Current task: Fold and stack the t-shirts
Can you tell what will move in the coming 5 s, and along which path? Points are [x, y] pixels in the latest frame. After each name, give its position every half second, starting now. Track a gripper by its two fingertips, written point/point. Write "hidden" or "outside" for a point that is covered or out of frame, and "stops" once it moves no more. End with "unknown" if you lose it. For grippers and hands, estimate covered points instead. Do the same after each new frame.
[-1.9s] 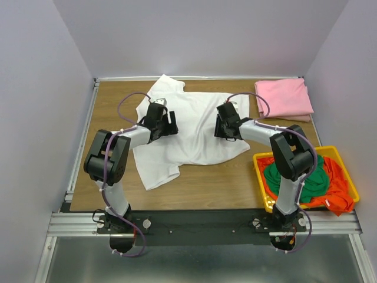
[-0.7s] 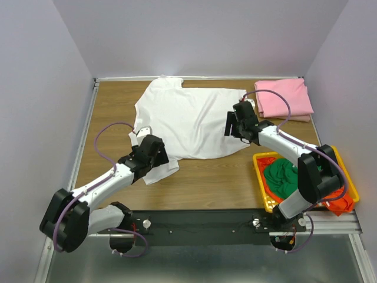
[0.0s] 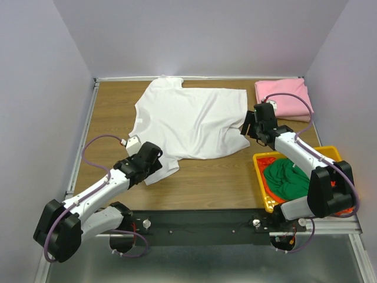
robot's left gripper: [145, 170]/[157, 164] [145, 172]/[156, 165] [147, 178]/[156, 171] [151, 178]/[156, 173] [156, 175]/[156, 175] [153, 167]/[153, 167] [150, 166]/[152, 164] [148, 177]/[156, 170] [149, 183]/[157, 178] [152, 183]/[159, 177] [158, 178]/[158, 178]
robot's right gripper: [243, 130]/[258, 134] [243, 132]/[257, 136] [244, 133]/[258, 137] [245, 134]/[259, 138] [245, 134]/[259, 138] [245, 134]/[259, 139] [243, 137]/[258, 141] stops

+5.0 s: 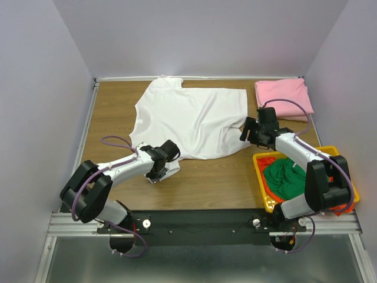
white t-shirt: [184, 124] [185, 124] [185, 125] [185, 125] [185, 125] [185, 125] [186, 125] [188, 127] [190, 127] [191, 122] [192, 119]
robot's left gripper: [158, 178]/[158, 178] [154, 166]/[154, 166] [141, 159]/[141, 159] [143, 159]/[143, 159] [143, 155]/[143, 155] [143, 155]/[143, 155] [143, 155]/[143, 155] [143, 154]/[143, 154] [148, 146]/[148, 146] [155, 133]/[155, 133] [154, 121]/[154, 121]
robot's right gripper: [241, 138]/[255, 141] [241, 138]/[255, 142] [234, 139]/[248, 142] [232, 149]/[246, 150] [236, 153]/[247, 155] [241, 157]/[242, 157] [243, 159]/[243, 159] [247, 168]/[247, 168] [248, 165]/[248, 165] [252, 150]/[252, 150] [253, 138]/[253, 138]

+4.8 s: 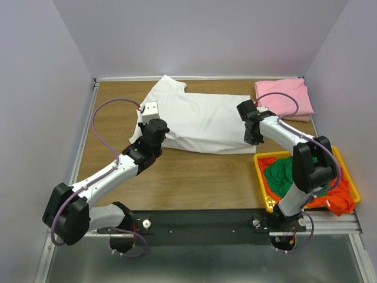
white t-shirt: [192, 120] [193, 118] [193, 117] [193, 117] [193, 117] [192, 117] [191, 121] [191, 122] [191, 122] [189, 126] [188, 132]
robot's left gripper: [153, 125]/[153, 125] [155, 116]/[155, 116] [158, 108]/[158, 108] [150, 102]/[165, 101] [160, 128]/[173, 127] [160, 134]/[173, 132] [162, 140]/[174, 138] [172, 137]/[185, 135] [177, 139]/[189, 138] [172, 145]/[184, 143] [171, 152]/[183, 149]
robot's right gripper: [254, 143]/[254, 143] [253, 134]/[253, 134] [251, 130]/[251, 130] [243, 118]/[260, 121] [229, 135]/[245, 138] [226, 139]/[241, 142] [226, 147]/[241, 149] [223, 146]/[239, 147] [209, 145]/[225, 145] [206, 149]/[222, 149] [205, 158]/[221, 158]

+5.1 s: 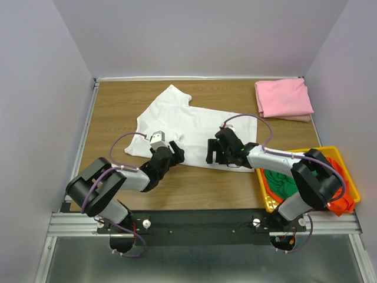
white t-shirt: [188, 134] [188, 135] [188, 136] [187, 136] [186, 137] [186, 137] [186, 139] [187, 143] [187, 147] stops
robot's left gripper: [171, 154]/[183, 150] [173, 143]/[186, 141] [174, 144]/[187, 142] [172, 145]/[185, 143] [172, 138]/[185, 137] [167, 144]/[181, 142] [169, 147]/[181, 144] [171, 156]/[183, 152] [168, 154]/[181, 150] [156, 105]/[172, 102] [157, 94]/[170, 93]
robot's right gripper: [207, 159]/[223, 160] [215, 156]/[232, 157] [225, 150]/[243, 151] [232, 145]/[249, 146] [222, 132]/[241, 133] [212, 145]/[229, 145] [215, 152]/[232, 152] [217, 155]/[234, 156] [219, 158]/[236, 159] [227, 129]/[244, 132] [242, 120]/[255, 123]

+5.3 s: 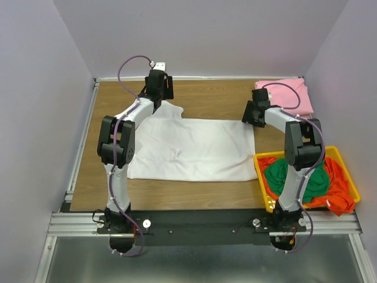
white t-shirt: [187, 147] [187, 147] [187, 147] [187, 147] [187, 147] [187, 147] [186, 144] [184, 136] [182, 128] [183, 131] [185, 138]
robot's left gripper: [155, 92]/[168, 92] [154, 96]/[167, 96] [155, 94]/[165, 94] [155, 96]/[165, 96] [154, 97]/[161, 97] [157, 99]/[160, 99] [159, 99]/[159, 99] [152, 92]/[152, 92] [149, 78]/[149, 78] [146, 93]/[146, 93] [140, 110]/[140, 110]
robot's right gripper: [245, 122]/[255, 125] [248, 123]/[251, 124] [249, 123]/[250, 124] [248, 123]/[249, 124] [247, 123]/[248, 124] [247, 123]/[248, 124] [247, 124]/[247, 124] [245, 117]/[245, 117] [240, 105]/[240, 105] [243, 109]/[243, 109] [244, 119]/[244, 119]

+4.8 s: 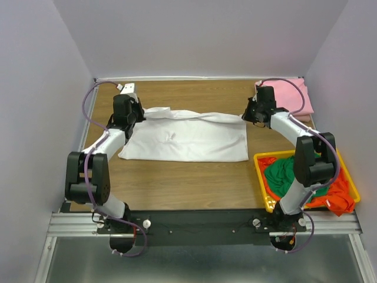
robot's left gripper: [143, 110]/[143, 110] [138, 120]/[138, 120] [133, 131]/[136, 130] [130, 125]/[137, 123] [150, 113]/[156, 111] [155, 117]/[161, 115] [160, 118]/[167, 117] [166, 135]/[173, 134] [170, 143]/[176, 142] [165, 124]/[173, 123] [162, 138]/[170, 137]
robot's right gripper: [243, 117]/[243, 117] [246, 125]/[246, 125] [243, 137]/[251, 139] [238, 123]/[248, 125] [231, 129]/[241, 130] [229, 137]/[238, 138] [229, 141]/[238, 143] stops

